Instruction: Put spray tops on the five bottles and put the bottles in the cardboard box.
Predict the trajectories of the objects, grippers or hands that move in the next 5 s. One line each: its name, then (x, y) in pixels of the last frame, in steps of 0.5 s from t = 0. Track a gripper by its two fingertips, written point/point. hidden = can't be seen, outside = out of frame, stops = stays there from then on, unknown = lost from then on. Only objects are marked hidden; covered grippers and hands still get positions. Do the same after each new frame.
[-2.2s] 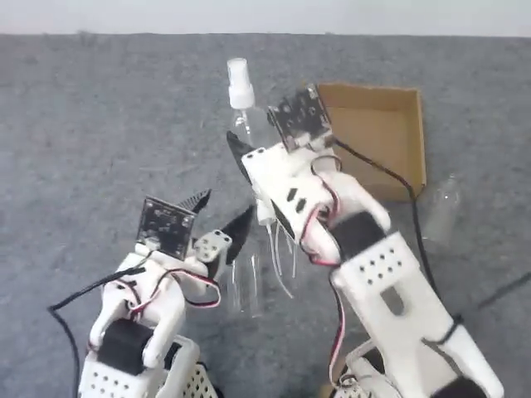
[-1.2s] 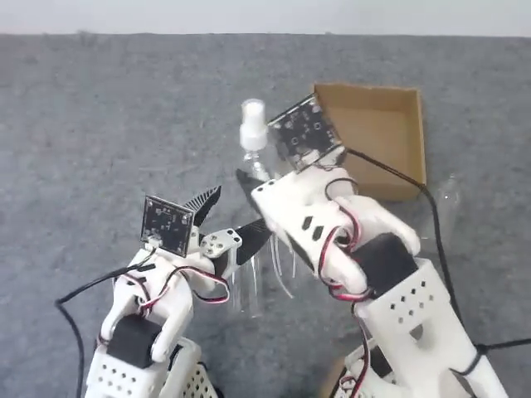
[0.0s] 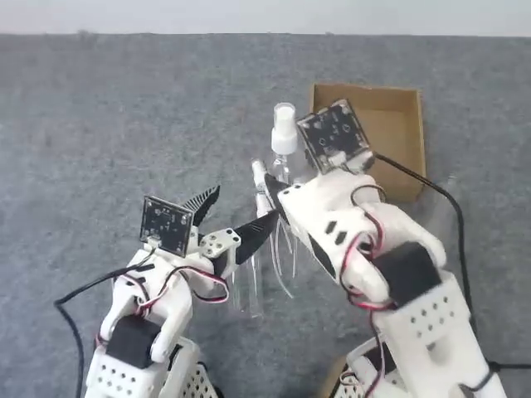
clear bottle with white spray top: (289, 167) (321, 148) (338, 106) (345, 82) (341, 82) (337, 88) (335, 90) (341, 93) (345, 95) (345, 95) hidden
left gripper: (220, 185)/(278, 210) (221, 187)/(280, 210) (221, 189)/(246, 199) (221, 191)/(227, 193) stops
right gripper: (265, 173)/(311, 154) (295, 150)/(344, 137) (317, 104)/(358, 97) (329, 77)/(363, 74) (323, 75)/(358, 74) (321, 83)/(354, 80) (316, 86)/(352, 81) (318, 86)/(363, 81) (320, 84)/(370, 79) (322, 71)/(374, 67) (333, 52)/(391, 51)

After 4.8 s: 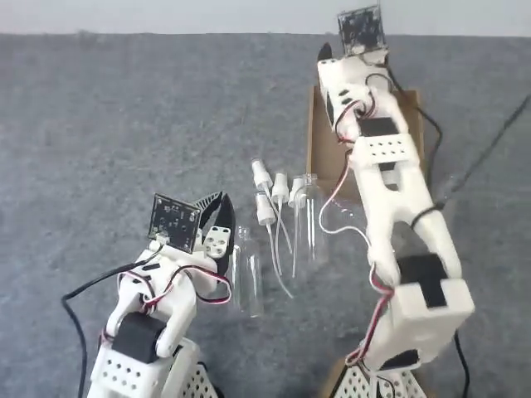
clear plastic bottle: (442, 213) hidden hidden hidden hidden hidden hidden hidden hidden (466, 251) (466, 251)
white spray top with tube: (271, 236) (271, 236) (271, 236) (271, 236) (271, 236) (271, 236) (271, 236) (259, 243) (253, 250) (248, 256) (203, 232)
clear plastic bottle: (245, 274) (245, 274) (245, 274) (245, 274) (245, 274) (245, 274) (245, 274) (245, 274) (241, 276) (235, 277) (231, 285)
left gripper: (222, 192)/(227, 193) (206, 188)/(212, 187) (194, 193)/(206, 192) (184, 201)/(204, 200) (174, 210)/(202, 208) (172, 198)/(202, 199) (214, 206)/(243, 209) (233, 218)/(258, 221) (238, 222)/(257, 224) (242, 223)/(252, 225) (203, 197)/(215, 199)
right gripper: (327, 43)/(382, 43) (348, 83)/(401, 79) (373, 120)/(422, 118) (397, 154)/(443, 156) (422, 188)/(465, 193) (430, 218)/(466, 225) (449, 247)/(481, 254) (445, 264)/(478, 270) stops

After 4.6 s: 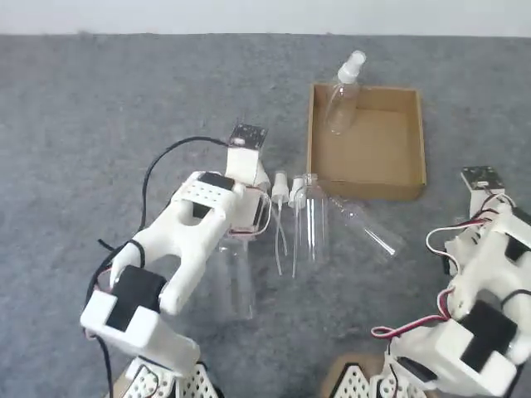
white spray top with tube: (246, 255) (192, 227) (139, 199) (155, 220) (171, 241) (187, 262) hidden hidden hidden hidden hidden
clear plastic bottle: (231, 277) (231, 287) (231, 298) (225, 295) (220, 292) (214, 289) stops
left gripper: (241, 221)/(251, 223) (193, 190)/(206, 193) (146, 159)/(160, 163) (162, 182)/(176, 186) (178, 205)/(191, 209) (194, 228)/(207, 232) (188, 232)/(201, 236) (183, 236)/(196, 240) (177, 240)/(190, 245) (175, 242)/(188, 245) (173, 243)/(186, 246)
right gripper: (446, 265)/(479, 270) (446, 265)/(479, 270) (446, 265)/(479, 270) (444, 267)/(477, 272) (442, 269)/(475, 273) (441, 270)/(474, 274) (441, 265)/(474, 269) (441, 259)/(474, 263) (441, 254)/(474, 257) (436, 250)/(469, 252) (432, 245)/(465, 246)

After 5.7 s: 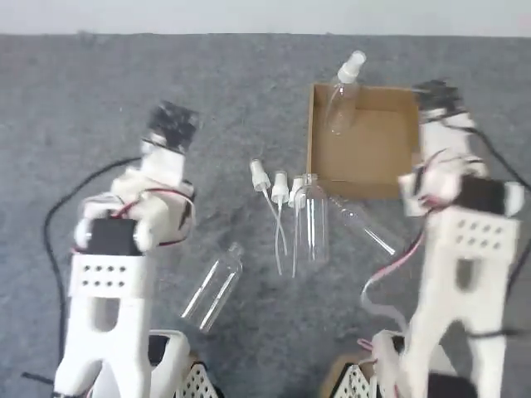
clear plastic bottle: hidden (293, 206) (261, 238) (255, 231) (253, 228) (255, 230) (256, 231) (255, 230) (260, 225) stops
white spray top with tube: hidden hidden (134, 160) (158, 142) (184, 135) (196, 134) (206, 147) (231, 187) (237, 193) (240, 196) (241, 197)
left gripper: (161, 199)/(176, 202) (124, 149)/(144, 150) (105, 114)/(135, 107) (122, 95)/(154, 87) (148, 88)/(178, 80) (161, 86)/(190, 79) (173, 99)/(200, 91) (208, 148)/(233, 147) (213, 159)/(238, 159) (190, 143)/(215, 143) (186, 135)/(209, 137)
right gripper: (408, 196)/(450, 196) (267, 201)/(300, 178) (224, 227)/(258, 201) (220, 224)/(253, 197) (218, 222)/(251, 195) (220, 225)/(252, 196) (221, 226)/(253, 197) (219, 228)/(251, 197) (223, 220)/(251, 192) (224, 213)/(255, 190) (225, 211)/(256, 189)

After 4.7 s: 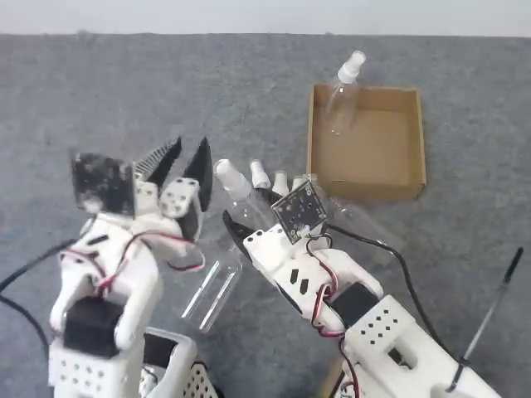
clear plastic bottle: (260, 223) (260, 223) (260, 224) (259, 223) (259, 223) (258, 223) (257, 223) (257, 223) (260, 219) (264, 202) (268, 169)
white spray top with tube: (241, 197) (242, 197) (243, 197) (243, 196) (243, 195) (244, 195) (244, 195) (244, 195) (248, 192) (253, 174) (258, 139)
left gripper: (181, 137)/(206, 137) (202, 138)/(225, 141) (218, 136)/(243, 143) (202, 133)/(234, 143) (199, 154)/(228, 162) (197, 174)/(223, 181) (195, 188)/(219, 193) (196, 190)/(220, 196) (197, 191)/(221, 197) (197, 191)/(223, 197) (197, 191)/(227, 198)
right gripper: (225, 211)/(256, 189) (225, 211)/(257, 189) (225, 212)/(257, 190) (225, 211)/(256, 189) (225, 211)/(256, 189) (225, 211)/(256, 189) (225, 211)/(256, 189) (225, 211)/(256, 189) (229, 207)/(261, 187) (234, 190)/(268, 172) (236, 156)/(275, 140)

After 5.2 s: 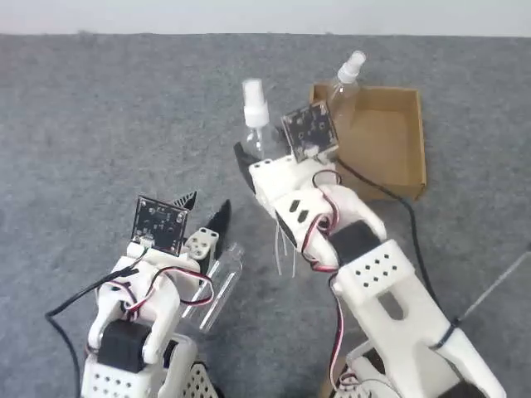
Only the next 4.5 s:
clear plastic bottle: (269, 156) (251, 172) (260, 188) (323, 153) (386, 118) (397, 109) (393, 105) (391, 103) (393, 104) (395, 104)
white spray top with tube: (260, 124) (241, 139) (253, 160) (321, 126) (390, 92) (401, 83) (399, 80) (398, 78) (402, 80) hidden
left gripper: (197, 191)/(229, 199) (207, 190)/(261, 216) (211, 189)/(265, 217) (210, 190)/(265, 215) stops
right gripper: (237, 143)/(278, 128) (222, 163)/(262, 146) (224, 172)/(268, 153) (295, 138)/(337, 128) (367, 105)/(406, 103) (379, 92)/(417, 93) (377, 86)/(413, 87) (376, 80)/(412, 82) (379, 78)/(422, 82) (381, 78)/(430, 83)

